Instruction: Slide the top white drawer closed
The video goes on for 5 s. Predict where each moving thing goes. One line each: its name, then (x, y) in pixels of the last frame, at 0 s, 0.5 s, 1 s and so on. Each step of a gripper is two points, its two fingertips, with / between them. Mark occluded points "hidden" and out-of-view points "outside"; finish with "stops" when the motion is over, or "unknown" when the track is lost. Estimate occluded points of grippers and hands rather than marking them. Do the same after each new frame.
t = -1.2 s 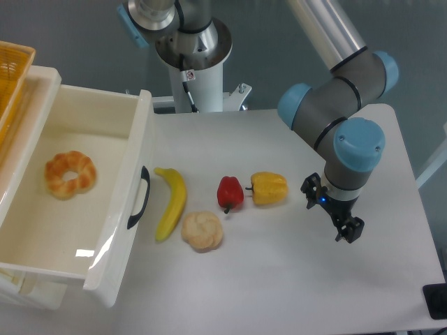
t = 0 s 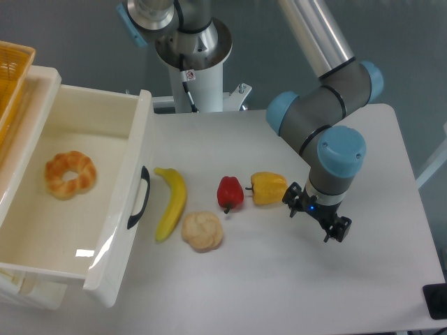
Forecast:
white drawer with black handle: (75, 190) (75, 190) (75, 190) (75, 190) (75, 190) (75, 190) (75, 190) (74, 189) (68, 187) (62, 186) (54, 184)
golden twisted doughnut: (70, 174) (70, 174) (70, 174) (70, 174) (70, 174) (70, 174) (69, 174) (68, 174) (62, 172) (52, 170) (40, 168)
gripper: (327, 237)/(295, 213) (293, 248)/(270, 238) (241, 250)/(228, 246) (193, 225)/(190, 224) (178, 217)/(178, 217) (163, 206)/(163, 206) (156, 202)/(156, 202) (151, 198)/(151, 198) (143, 192)/(143, 192) (130, 189)/(130, 189) (117, 187)/(117, 187)

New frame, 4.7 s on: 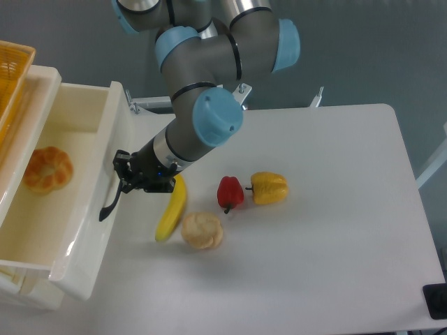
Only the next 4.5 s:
white drawer with black handle: (59, 186) (50, 184) (43, 181) (41, 180) (38, 179) (35, 178) stops
golden twisted doughnut: (47, 170) (34, 167) (22, 165) hidden hidden hidden hidden hidden hidden hidden
gripper: (125, 188)/(125, 188) (110, 186)/(110, 186) (95, 183)/(95, 183) (87, 181)/(87, 181) (80, 179)/(80, 179) (74, 178)/(74, 178) (70, 176)/(70, 176) (126, 187)/(119, 184) (218, 209)/(201, 204) (295, 217)/(267, 210)

